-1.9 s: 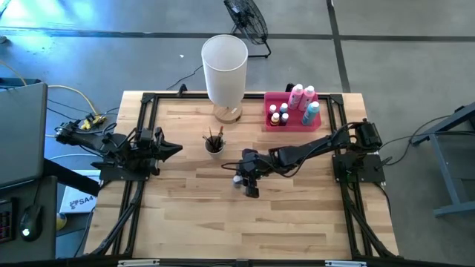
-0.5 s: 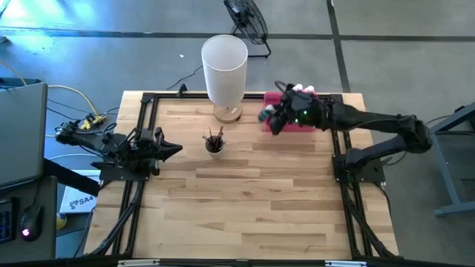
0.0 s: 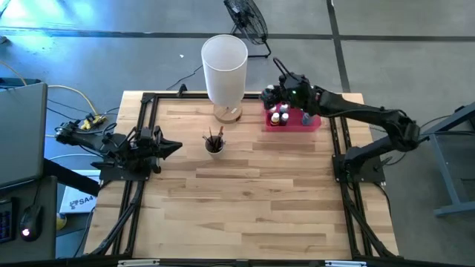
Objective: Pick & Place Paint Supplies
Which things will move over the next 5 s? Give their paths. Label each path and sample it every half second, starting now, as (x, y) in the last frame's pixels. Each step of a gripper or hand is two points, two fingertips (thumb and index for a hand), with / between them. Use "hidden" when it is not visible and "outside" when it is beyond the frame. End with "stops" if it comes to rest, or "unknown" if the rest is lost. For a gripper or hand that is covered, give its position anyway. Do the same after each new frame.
small teal paint bottle with white cap: (266, 92) hidden hidden hidden hidden hidden hidden hidden (273, 99) hidden hidden
robot's left gripper: (182, 145)/(182, 145) (182, 141)/(182, 141) (180, 136)/(180, 136) stops
robot's right gripper: (267, 91)/(272, 89) (266, 84)/(271, 83) (272, 85)/(276, 84) (270, 88)/(274, 86) (268, 93)/(272, 91) (267, 93)/(271, 91) (267, 96)/(272, 93) (267, 98)/(273, 94) (265, 91)/(273, 86) (266, 80)/(273, 75) (266, 83)/(267, 82)

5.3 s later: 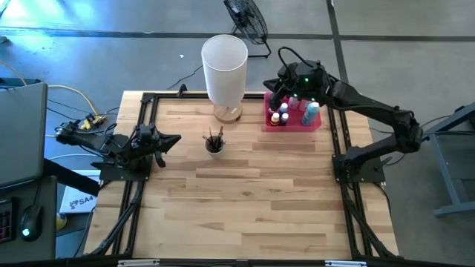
robot's left gripper: (181, 137)/(181, 137) (181, 137)/(181, 137) (178, 134)/(178, 134) (178, 141)/(178, 141) stops
robot's right gripper: (264, 83)/(265, 83) (264, 83)/(264, 83) (260, 92)/(260, 92) (252, 114)/(253, 113) (250, 134)/(250, 134) (249, 141)/(249, 141) (277, 132)/(277, 132) (305, 125)/(305, 125) (322, 121)/(322, 121) (326, 121)/(326, 121) (318, 133)/(318, 133)

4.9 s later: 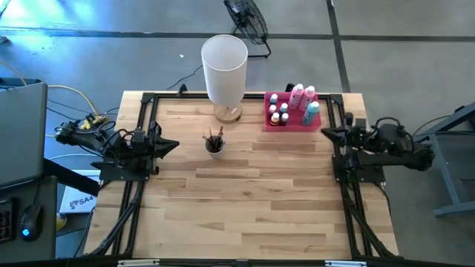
robot's left gripper: (179, 144)/(179, 144) (179, 144)/(179, 144) (179, 144)/(179, 144) (179, 145)/(179, 145) (179, 160)/(179, 160) (182, 172)/(182, 172) stops
robot's right gripper: (322, 129)/(322, 129) (302, 151)/(302, 150) (300, 161)/(300, 161) (298, 156)/(298, 156) stops

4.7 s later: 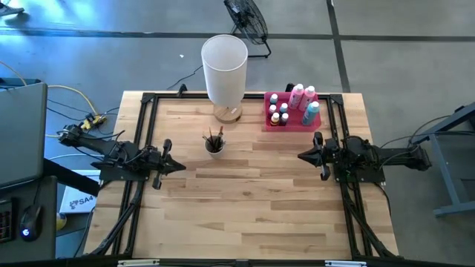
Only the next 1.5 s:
human hand: outside (13, 236)/(22, 220) (14, 225)/(23, 210) (15, 225)/(26, 211)

